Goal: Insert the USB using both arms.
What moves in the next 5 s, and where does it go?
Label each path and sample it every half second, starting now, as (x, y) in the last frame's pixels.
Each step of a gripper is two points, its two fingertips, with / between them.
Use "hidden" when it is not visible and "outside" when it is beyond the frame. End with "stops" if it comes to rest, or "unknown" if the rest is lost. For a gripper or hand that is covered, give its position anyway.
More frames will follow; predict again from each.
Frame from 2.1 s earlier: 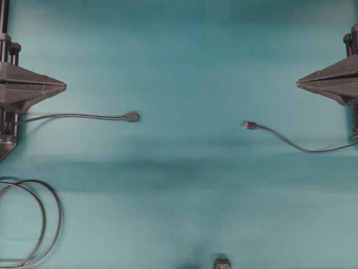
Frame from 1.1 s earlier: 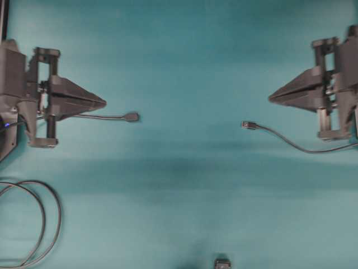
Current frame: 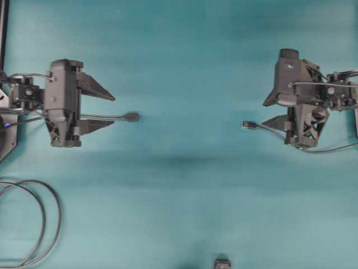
silver-tipped USB plug: (249, 125) (249, 125) (249, 125) (249, 125) (249, 125) (249, 125) (249, 125) (249, 125) (249, 128) (251, 129) (257, 106)
robot's left gripper: (113, 98)/(111, 128) (119, 102)/(116, 132) (119, 102)/(117, 131) (119, 103)/(116, 132) (119, 103)/(117, 133) (124, 105)/(122, 133) (127, 103)/(125, 131) (128, 108)/(127, 130) (129, 111)/(128, 126) (126, 114)/(125, 123) (117, 121)/(116, 131)
robot's right gripper: (261, 126)/(263, 102) (254, 129)/(260, 109) (253, 135)/(258, 114) (250, 135)/(254, 118) (248, 137)/(252, 120) (250, 137)/(252, 127) (248, 137)/(251, 128) (248, 138)/(250, 128) (249, 138)/(251, 128) (248, 140)/(250, 130) (252, 121)/(253, 110)

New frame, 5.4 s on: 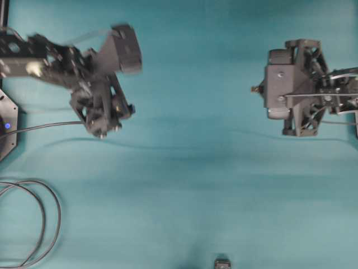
black USB socket: (128, 112) (137, 125) (150, 116) (162, 103) (172, 96) (186, 103) (190, 113) (191, 114) (192, 111) (192, 111) (190, 114)
silver-tipped USB plug: (261, 90) (265, 65) (260, 64) (242, 80) (248, 84) (232, 89) (222, 94) (212, 102) (211, 105) (211, 106) (208, 107)
robot's left gripper: (124, 109)/(126, 119) (134, 129)/(134, 134) (148, 122)/(147, 121) (163, 109)/(162, 107) (173, 100)/(171, 98) (188, 109)/(186, 106) (191, 120)/(189, 117) (192, 120)/(190, 118) (193, 116)/(191, 113) (193, 116)/(192, 114) (192, 119)/(191, 116)
robot's right gripper: (263, 94)/(264, 82) (267, 72)/(269, 60) (263, 69)/(263, 61) (247, 83)/(248, 76) (254, 87)/(255, 82) (236, 92)/(237, 88) (228, 94)/(228, 90) (219, 102)/(218, 98) (218, 106)/(216, 102) (217, 106)/(216, 103) (214, 110)/(213, 107)

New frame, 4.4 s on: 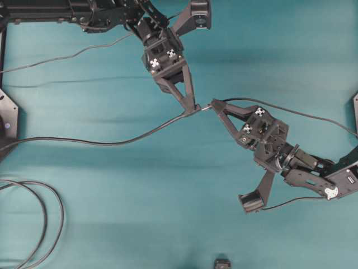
black USB socket: (192, 111) (191, 113) (191, 115) (191, 116) (192, 114) (192, 112) (192, 110) (196, 101) (200, 95) (198, 99) (199, 91)
silver-tipped USB plug: (211, 106) (209, 107) (208, 108) (208, 108) (208, 108) (206, 108) (205, 107) (208, 98) (212, 92) (211, 96) (212, 87)
robot's left gripper: (194, 116)/(192, 113) (192, 118)/(191, 116) (192, 120)/(191, 118) (193, 121)/(192, 119) (194, 117)/(193, 115) (198, 113)/(197, 111) (204, 108)/(203, 107) (208, 99)/(207, 98) (206, 100)/(206, 97) (208, 101)/(209, 98) (209, 82)/(211, 81)
robot's right gripper: (217, 106)/(216, 103) (216, 108)/(214, 105) (212, 111)/(211, 108) (212, 111)/(211, 108) (211, 113)/(209, 110) (208, 116)/(206, 112) (203, 118)/(201, 115) (211, 99)/(210, 96) (216, 91)/(217, 82) (216, 98)/(221, 74) (226, 136)/(242, 105)

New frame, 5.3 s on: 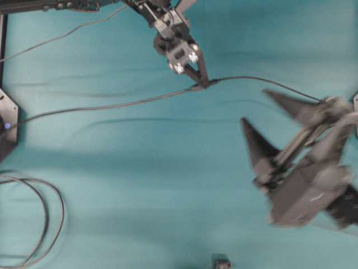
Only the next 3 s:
black USB socket: (200, 86) (199, 105) (189, 119) stops
silver-tipped USB plug: (212, 82) (210, 102) (200, 119) (201, 122) stops
robot's left gripper: (208, 88)/(209, 92) (205, 111)/(206, 119) (196, 117)/(196, 126) (202, 103)/(205, 129) (186, 72)/(189, 106) (109, 72)/(111, 112) (68, 86)/(66, 123)
robot's right gripper: (242, 121)/(272, 84) (297, 46)/(341, 7) (298, 37)/outside (301, 34)/outside (312, 59)/(334, 23) (322, 99)/(329, 53) (314, 106)/(319, 63)

